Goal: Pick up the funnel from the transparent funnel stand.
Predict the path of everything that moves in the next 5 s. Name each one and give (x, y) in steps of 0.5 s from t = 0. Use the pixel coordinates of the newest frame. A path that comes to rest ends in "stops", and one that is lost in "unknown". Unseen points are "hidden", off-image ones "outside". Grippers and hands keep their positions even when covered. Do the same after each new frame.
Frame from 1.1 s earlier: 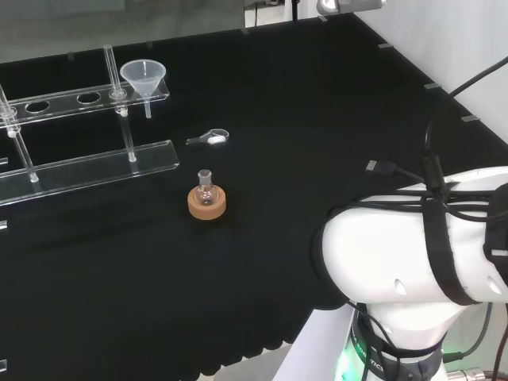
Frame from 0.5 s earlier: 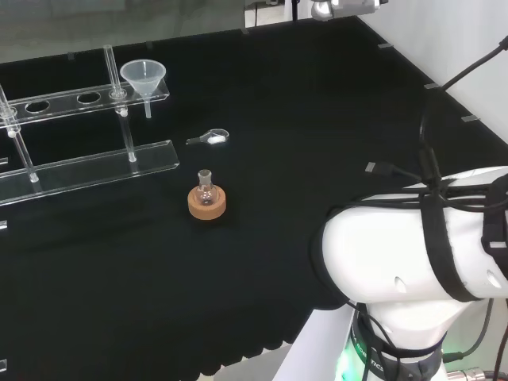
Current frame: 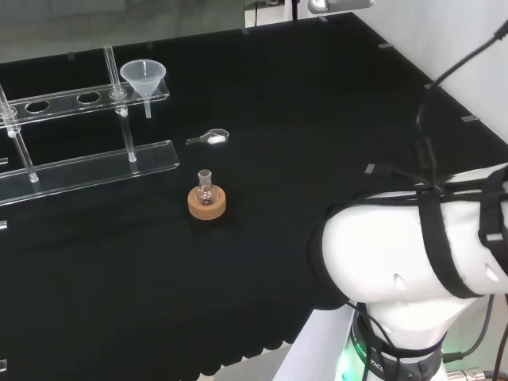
robot's hand: outside outside outside (164, 2) (147, 10) (139, 39) (135, 54) (130, 63) (128, 69) (133, 72) (137, 74)

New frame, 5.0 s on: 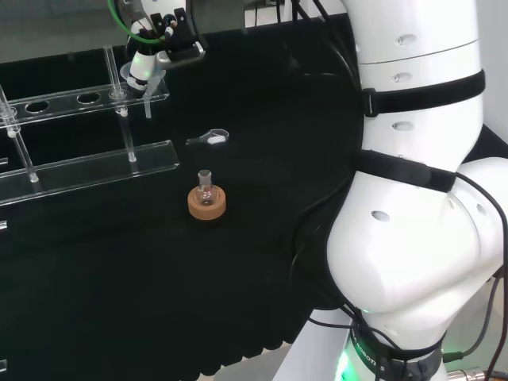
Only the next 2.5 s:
translucent plastic funnel: (144, 80) (144, 80) (143, 77) (143, 72) (138, 52) (144, 31)
robot's hand: (137, 74) (136, 77) (139, 78) (146, 73) (142, 52) (151, 31)

